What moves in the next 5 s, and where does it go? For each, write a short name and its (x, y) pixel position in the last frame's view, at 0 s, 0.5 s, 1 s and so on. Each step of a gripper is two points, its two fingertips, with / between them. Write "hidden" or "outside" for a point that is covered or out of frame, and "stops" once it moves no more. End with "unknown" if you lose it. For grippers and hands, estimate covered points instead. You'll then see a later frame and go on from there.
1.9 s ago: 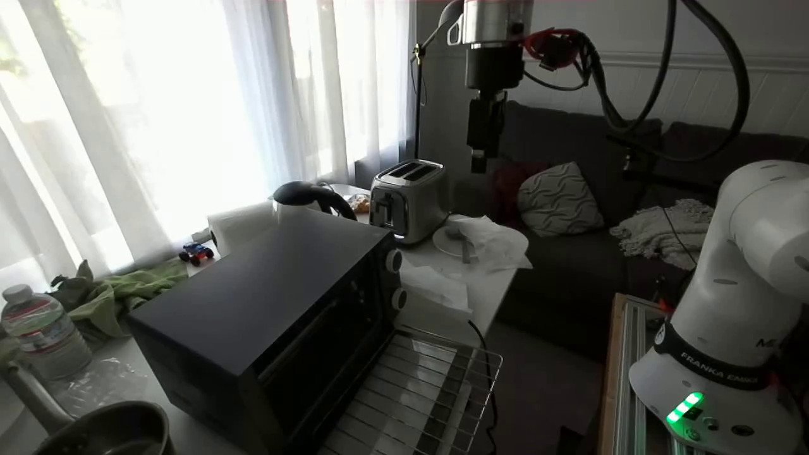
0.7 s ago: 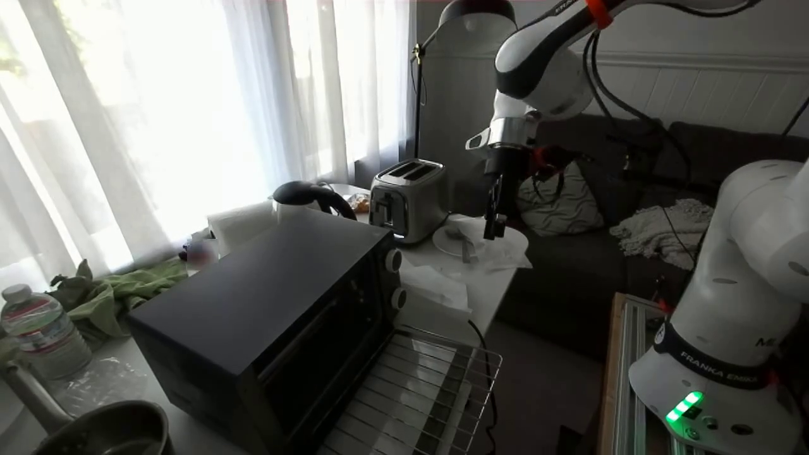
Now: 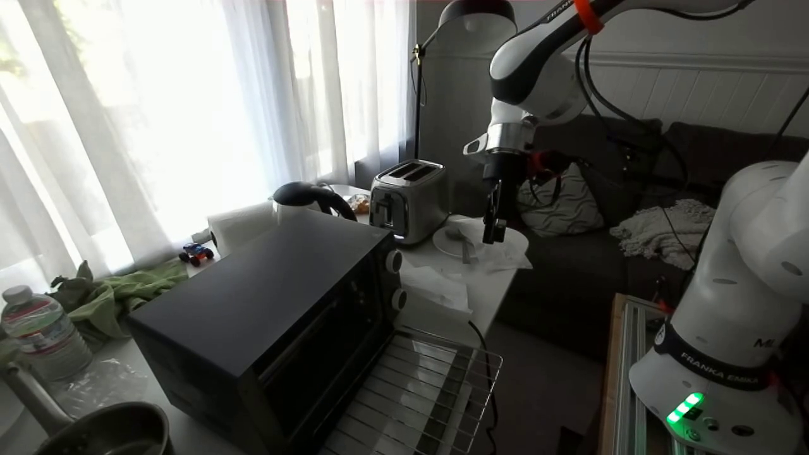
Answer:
gripper: (490, 243)/(497, 242) (515, 276)/(529, 269) (528, 307)/(535, 289) (515, 317)/(519, 294) (517, 321)/(521, 298) (521, 344)/(522, 318) (512, 364)/(511, 335) (509, 377)/(508, 350) (498, 380)/(497, 362) (491, 383)/(490, 371) (488, 386)/(487, 382)

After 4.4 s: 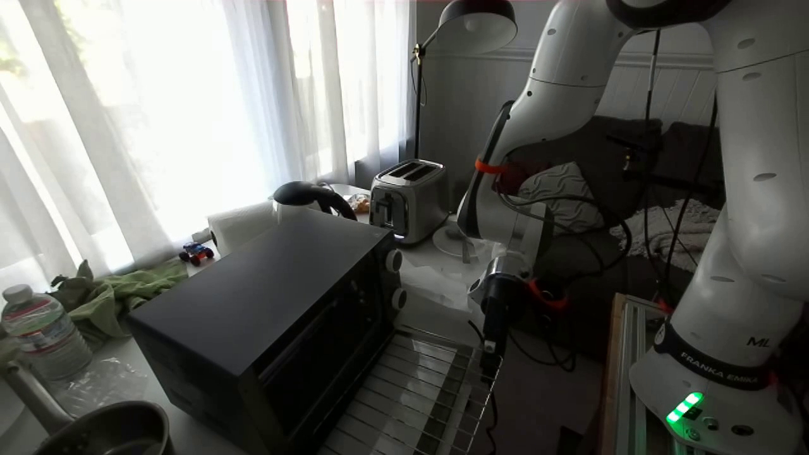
wire oven rack: (415, 401) (415, 401) (415, 401) (416, 401) (424, 401) (438, 403) (444, 402) (443, 396) (434, 390) (417, 386) (400, 381)
gripper: (492, 382)/(491, 369) (488, 387)/(487, 379) (487, 384)/(487, 382) (488, 383)/(488, 380) (498, 379)/(498, 376) (510, 376)/(510, 374) (517, 374)/(518, 372) (516, 364)/(516, 361) (510, 361)/(511, 358) (502, 366)/(503, 363) (482, 359)/(483, 356)

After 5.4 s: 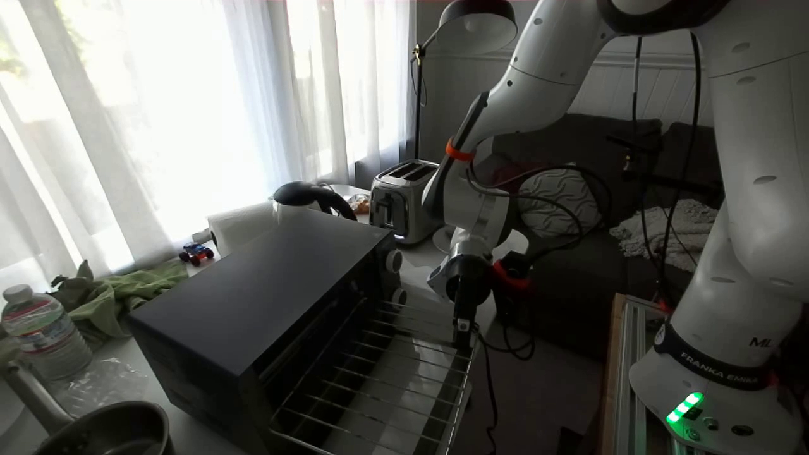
wire oven rack: (386, 378) (385, 379) (385, 378) (388, 375) (386, 375) (382, 377) (379, 377) (375, 376) (369, 374) stops
gripper: (466, 352)/(466, 349) (460, 349)/(460, 346) (458, 348)/(458, 345) (458, 341)/(458, 339) (457, 345)/(457, 342) (455, 347)/(455, 344) (450, 347)/(450, 344) (446, 347)/(447, 344) (437, 346)/(437, 343) stops

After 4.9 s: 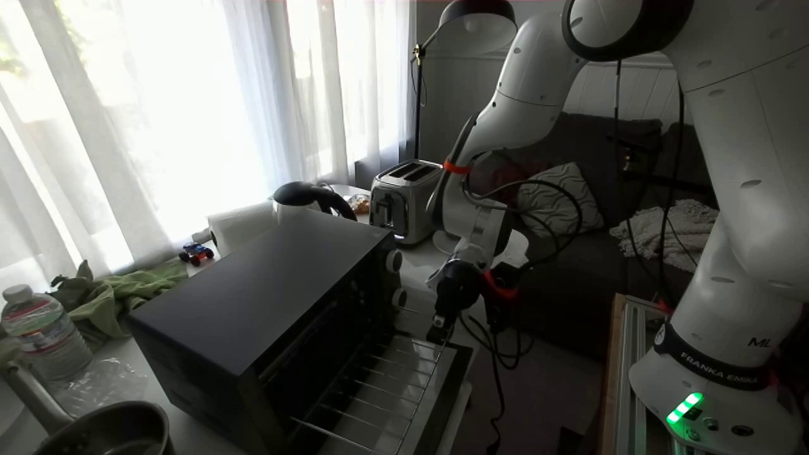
wire oven rack: (367, 373) (376, 370) (386, 367) (387, 368) (392, 380) (381, 378) (379, 378) (376, 377) (378, 376) stops
gripper: (437, 345)/(437, 342) (446, 343)/(446, 340) (452, 337)/(452, 335) (453, 338)/(453, 336) (460, 347)/(460, 345) (451, 346)/(452, 343) (450, 347)/(450, 344) (446, 346)/(446, 343) (445, 345)/(445, 343) (451, 346)/(451, 343) (463, 347)/(463, 344)

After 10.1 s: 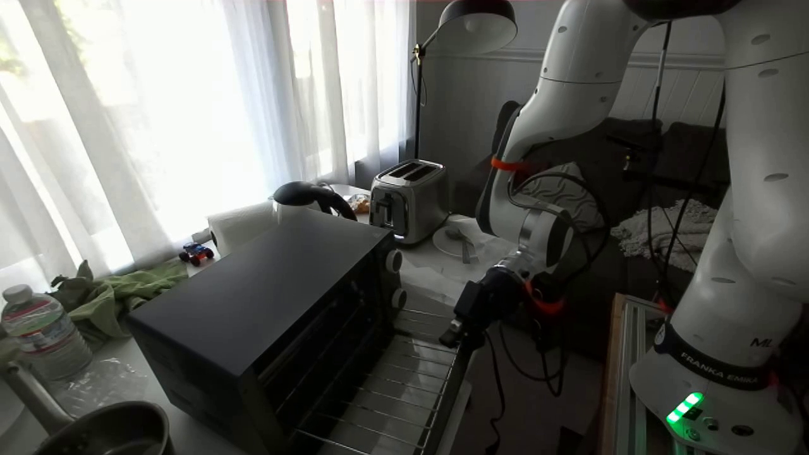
wire oven rack: (374, 378) (368, 376) (363, 374) (358, 373) (357, 372) (355, 372) (352, 373) (348, 373) (344, 371) (340, 370) (338, 369)
gripper: (449, 349)/(448, 347) (446, 348)/(445, 345) (440, 346)/(440, 344) (434, 343)/(434, 341) (433, 345)/(432, 342) (433, 346)/(432, 343) (431, 346)/(431, 343) (423, 347)/(423, 344) (420, 346)/(420, 343) (408, 344)/(408, 341) (406, 344)/(405, 334)

